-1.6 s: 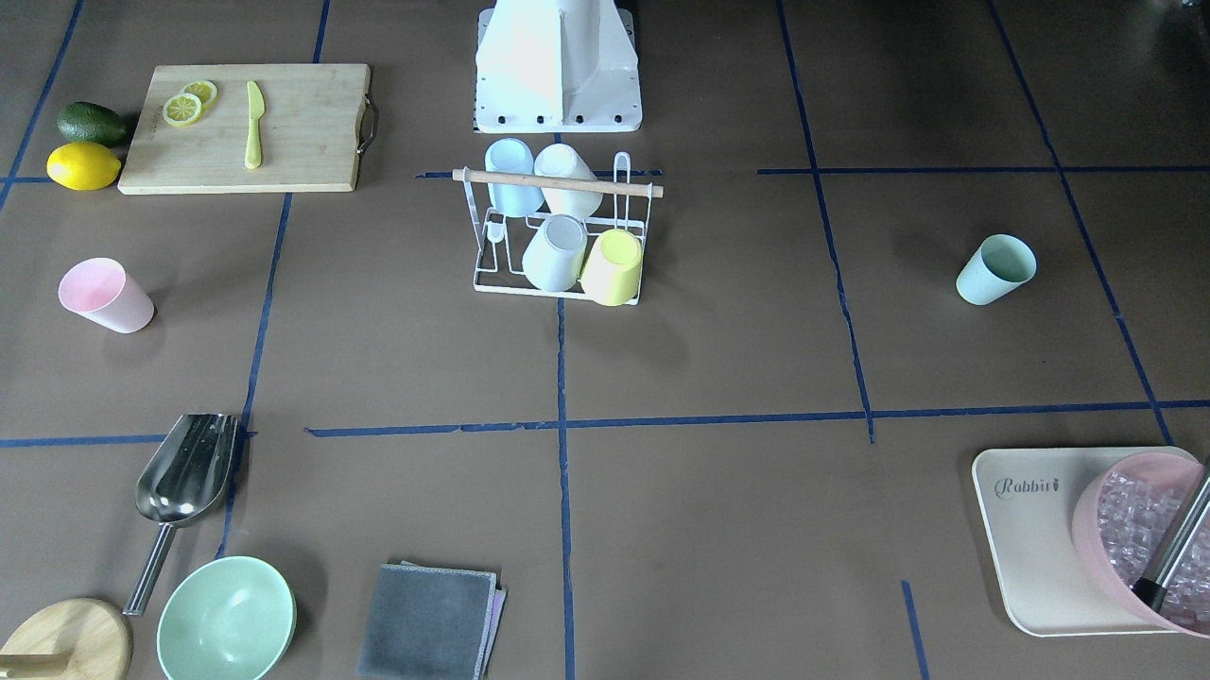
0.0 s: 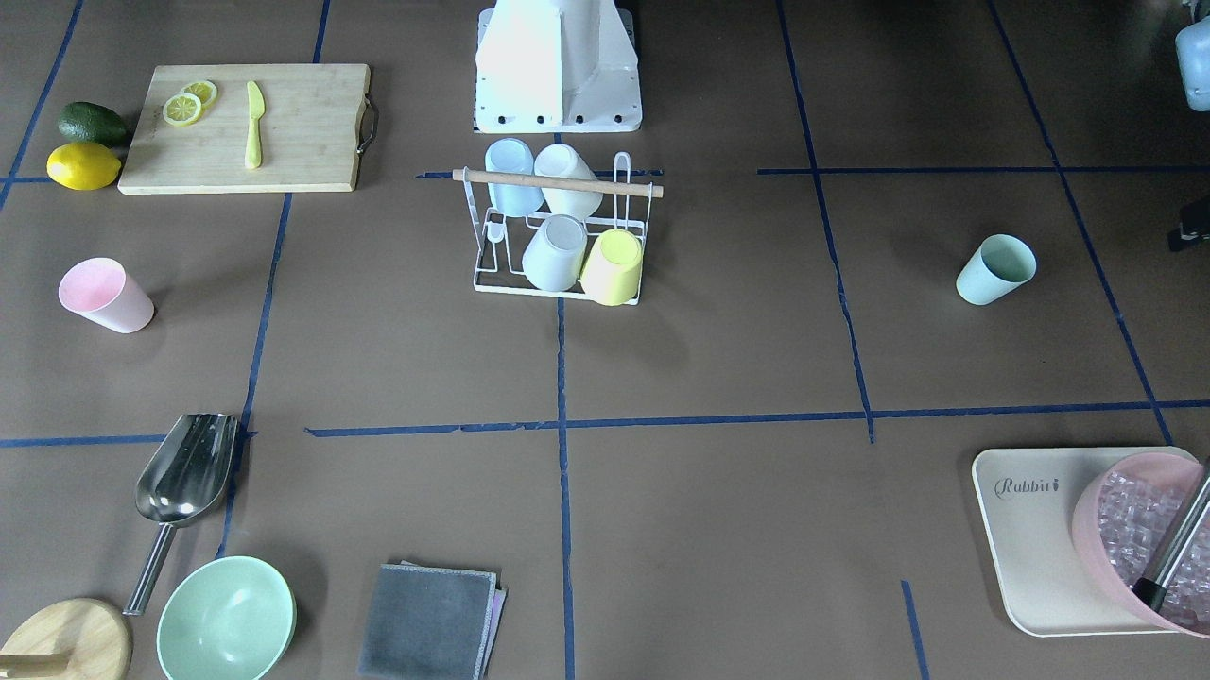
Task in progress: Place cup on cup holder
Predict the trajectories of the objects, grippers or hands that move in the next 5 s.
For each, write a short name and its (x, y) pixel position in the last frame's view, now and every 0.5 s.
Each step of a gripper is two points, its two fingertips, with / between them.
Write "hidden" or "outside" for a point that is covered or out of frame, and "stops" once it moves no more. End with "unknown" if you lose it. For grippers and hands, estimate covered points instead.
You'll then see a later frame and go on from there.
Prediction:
robot's left gripper: outside/(1175, 244) (1160, 281)/(1085, 271) (1108, 302)/(1038, 293) (1073, 314)/(1008, 307) (1047, 310)/(985, 303) (1031, 302)/(972, 297) (1026, 290)/(967, 288) (1025, 282)/(966, 282) (1016, 278)/(957, 277) (1011, 272)/(952, 271) (1010, 264)/(959, 265)
robot's right gripper: outside (20, 380)/outside (104, 371)/(35, 370) (144, 348)/(77, 351) (159, 326)/(94, 333) (163, 302)/(98, 313) (143, 287)/(76, 302) (146, 286)/(80, 301) (151, 286)/(88, 300) (146, 287)/(99, 298) (117, 308)/(67, 320)

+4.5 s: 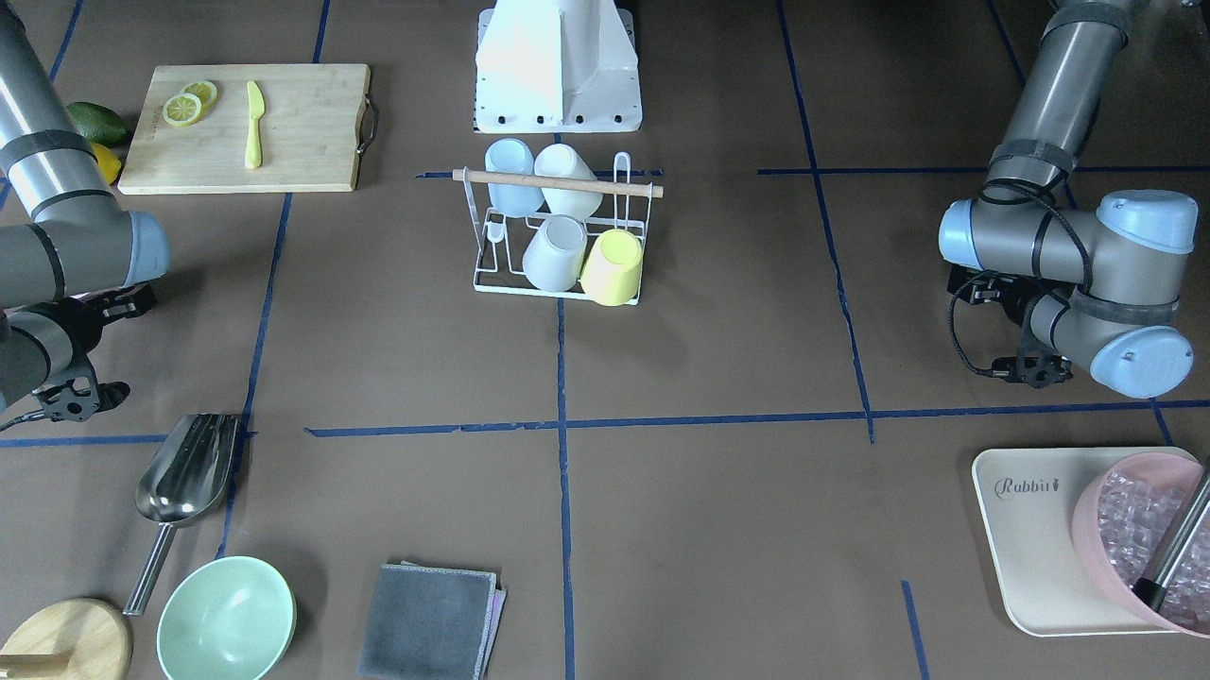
pink cup: hidden hidden (50, 327) (108, 360) (165, 391) (186, 399) (222, 394) (291, 364) (358, 321) (421, 253) (481, 190)
mint green cup: hidden hidden (995, 267) (1000, 289) (1006, 312) (1013, 325) (996, 322) (930, 283) (859, 236) (776, 174) (696, 116)
robot's left gripper: (1011, 271)/(952, 270) (1008, 264)/(960, 264) (1000, 266)/(956, 262) (1019, 274)/(973, 261) (1016, 326)/(969, 298) (1031, 369)/(980, 332) (1009, 364)/(952, 324) (910, 322)/(863, 276) (859, 286)/(815, 238) (747, 204)/(713, 156) (690, 146)/(664, 98)
robot's right gripper: (145, 288)/(98, 299) (114, 311)/(63, 323) (100, 339)/(44, 357) (146, 358)/(94, 392) (207, 375)/(164, 422) (229, 388)/(192, 443) (252, 385)/(219, 445) (307, 363)/(273, 424) (412, 303)/(378, 364) (468, 228)/(438, 294) (522, 162)/(503, 229)

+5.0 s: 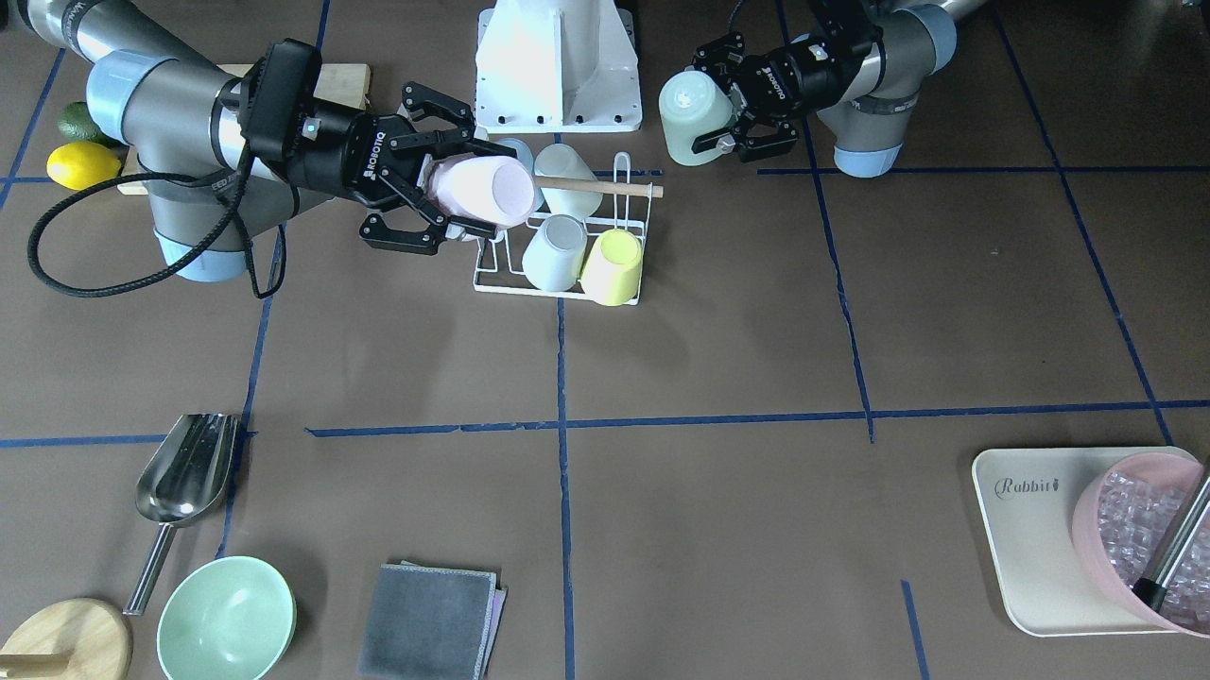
pink cup: (480, 189) (496, 214) (513, 230) (536, 220) (531, 215) (522, 211) (513, 207) (501, 228) (493, 247) stops
mint green cup: (698, 115) (665, 121) (640, 122) (631, 114) (629, 121) (628, 130) (628, 139) (626, 150) (624, 160) (623, 170) (622, 179)
robot's left gripper: (693, 147)/(666, 99) (657, 157)/(630, 116) (631, 146)/(607, 105) (623, 139)/(601, 98) (625, 146)/(603, 106) (623, 149)/(601, 109) (622, 164)/(599, 125) (620, 179)/(597, 140) (631, 182)/(599, 130) (638, 177)/(605, 123) (668, 156)/(627, 95)
robot's right gripper: (520, 163)/(501, 230) (531, 191)/(514, 255) (549, 212)/(534, 270) (568, 198)/(558, 248) (555, 193)/(546, 241) (546, 186)/(538, 233) (538, 184)/(530, 231) (528, 172)/(517, 236) (530, 178)/(518, 243) (543, 230)/(522, 298) (537, 286)/(507, 358)

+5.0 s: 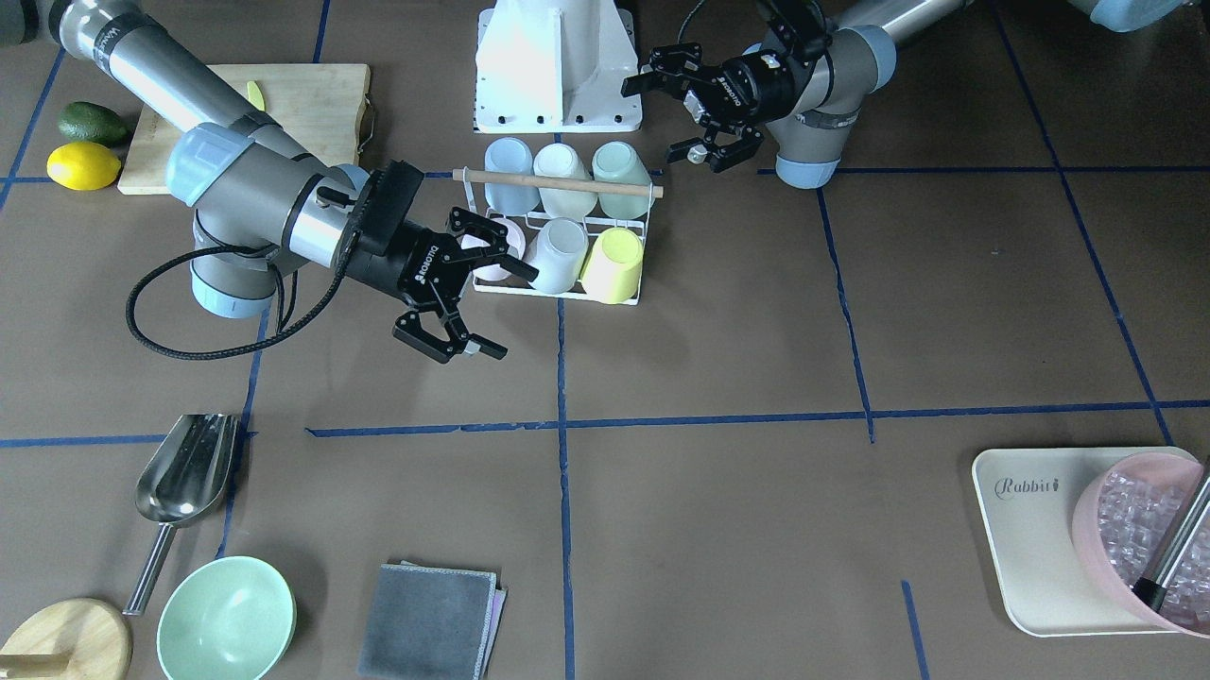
robot's left gripper: (665, 157)/(625, 96) (704, 199)/(656, 136) (758, 297)/(694, 236) (821, 385)/(749, 336) (884, 401)/(813, 363) (949, 380)/(875, 361) (1079, 337)/(1001, 322) (1160, 271)/(1093, 265) outside/(1186, 244) outside outside
robot's right gripper: (539, 282)/(509, 354) (510, 355)/(465, 426) (463, 415)/(405, 478) (394, 450)/(322, 501) (313, 468)/(230, 505) (263, 472)/(174, 503) (186, 446)/(92, 464) (80, 394)/outside outside outside outside

